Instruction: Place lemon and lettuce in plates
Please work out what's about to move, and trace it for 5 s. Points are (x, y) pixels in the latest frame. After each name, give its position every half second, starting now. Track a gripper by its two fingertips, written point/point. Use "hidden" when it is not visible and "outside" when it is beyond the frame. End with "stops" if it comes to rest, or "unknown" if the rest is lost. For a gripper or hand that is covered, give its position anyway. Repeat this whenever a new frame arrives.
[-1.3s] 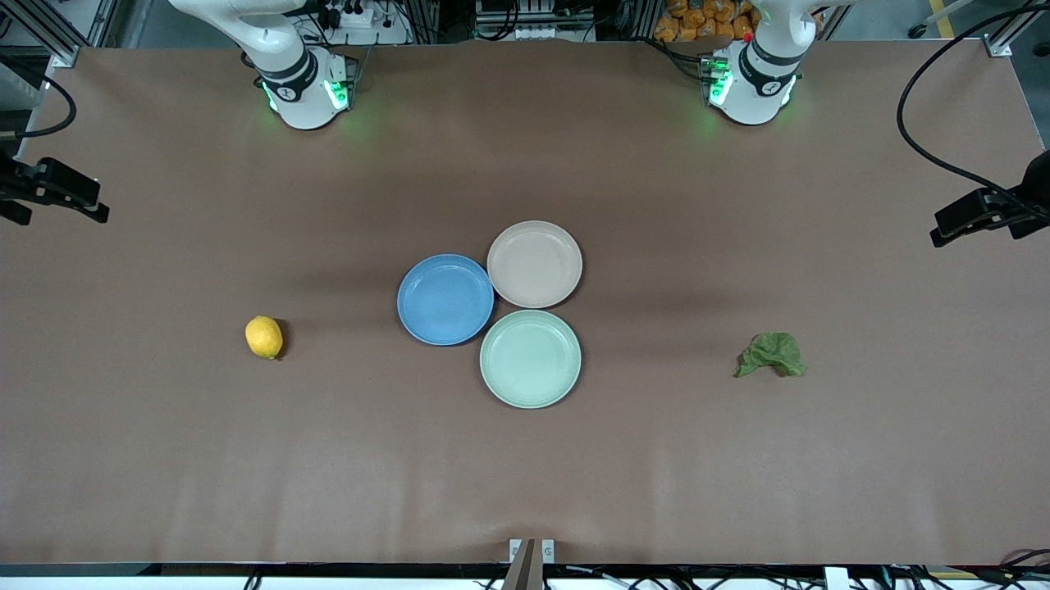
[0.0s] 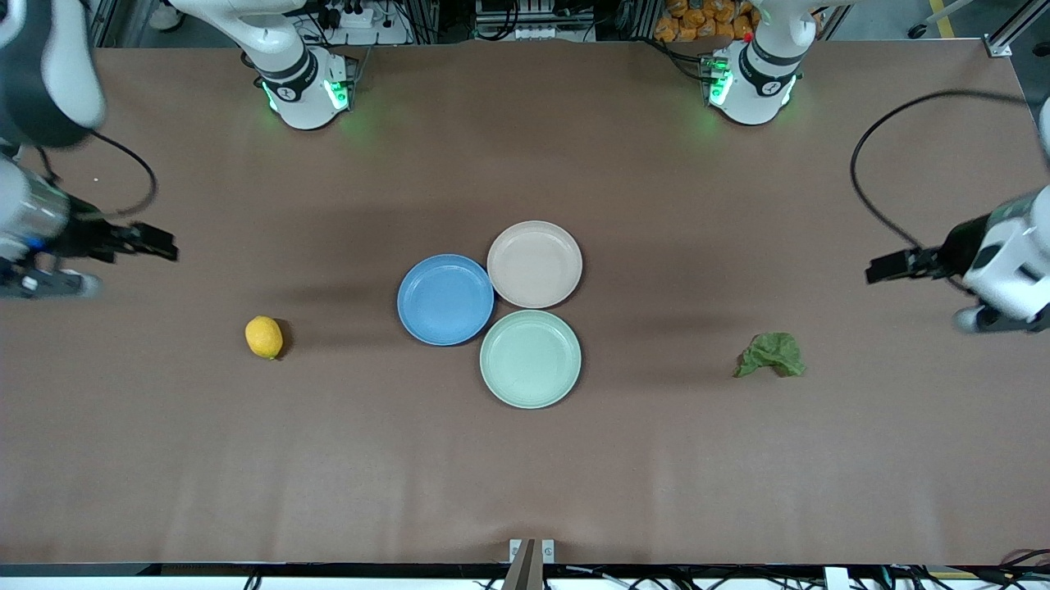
yellow lemon: (264, 338) (264, 338) (264, 338) (264, 338) (264, 339) (269, 338) (299, 333) (355, 317) (408, 301) (443, 299) (451, 300)
green lettuce leaf: (771, 356) (771, 356) (771, 356) (771, 356) (771, 356) (771, 356) (771, 356) (770, 354) (755, 341) (688, 303) (619, 280)
robot's left gripper: (868, 279)/(927, 274) (803, 336)/(855, 333) (766, 359)/(813, 358) (754, 358)/(798, 357) (751, 358)/(794, 358) (758, 358)/(791, 359) (762, 358)/(784, 360) (773, 361)/(775, 361) (771, 346)/(772, 346) (695, 304)/(697, 304) (626, 280)/(627, 280)
robot's right gripper: (119, 258)/(176, 256) (187, 288)/(235, 286) (213, 313)/(258, 312) (235, 327)/(276, 325) (242, 336)/(280, 334) (254, 338)/(282, 336) (282, 330)/(311, 329) (347, 313)/(378, 314) (395, 292)/(425, 294) (436, 295)/(464, 296) (428, 300)/(468, 304)

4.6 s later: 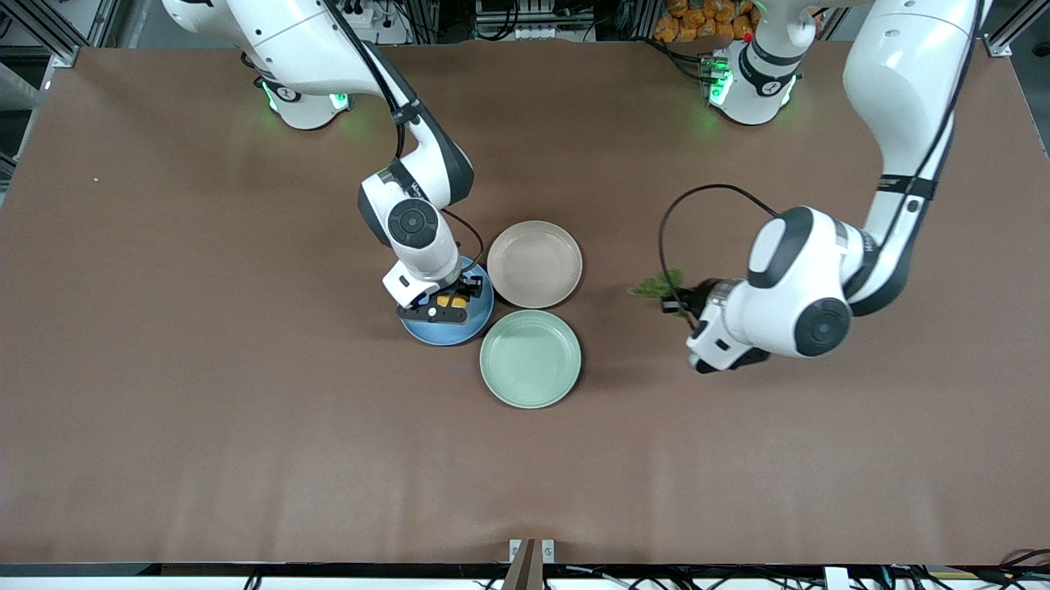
green lettuce leaf: (663, 290) (601, 276) (545, 256) (530, 248) (545, 270) stops
robot's left gripper: (672, 294)/(673, 293) (611, 278)/(612, 278) (552, 259)/(553, 258) (533, 248)/(535, 247) (533, 255)/(553, 247) (542, 286)/(584, 271) (624, 320)/(672, 308) (742, 340)/(796, 329) (865, 326)/(925, 313) (934, 278)/(997, 259) (956, 256)/(1018, 235)
robot's right gripper: (438, 296)/(466, 297) (418, 304)/(462, 310) (316, 304)/(367, 320) (213, 287)/(264, 309) (94, 281)/(154, 294) (63, 255)/(131, 255) (48, 239)/(119, 237) (41, 233)/(112, 230) (60, 232)/(129, 225) stops

